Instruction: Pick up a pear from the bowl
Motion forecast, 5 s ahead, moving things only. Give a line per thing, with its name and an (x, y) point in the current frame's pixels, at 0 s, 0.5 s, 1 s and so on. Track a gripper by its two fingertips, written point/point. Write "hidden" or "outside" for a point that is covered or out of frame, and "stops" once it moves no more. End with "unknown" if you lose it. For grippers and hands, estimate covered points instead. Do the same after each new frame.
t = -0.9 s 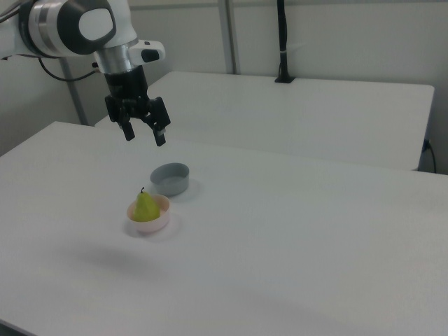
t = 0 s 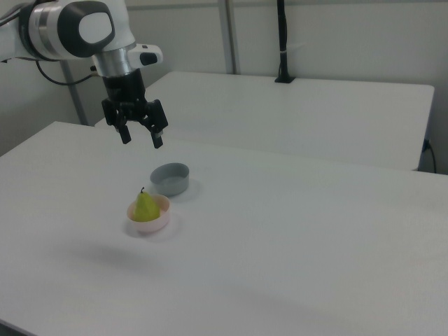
green pear: (146, 210) (146, 210) (146, 210) (146, 210) (146, 208) (146, 201) (149, 194) (177, 189) (205, 184) (218, 202) (228, 221)
gripper: (159, 146)/(130, 142) (152, 159)/(122, 157) (154, 184)/(124, 184) (157, 202)/(128, 202) (158, 208)/(134, 208) (157, 208)/(136, 208) (155, 191)/(134, 190) (165, 168)/(144, 167) (216, 182)/(192, 181) (237, 209)/(214, 207) (241, 221)/(218, 218)

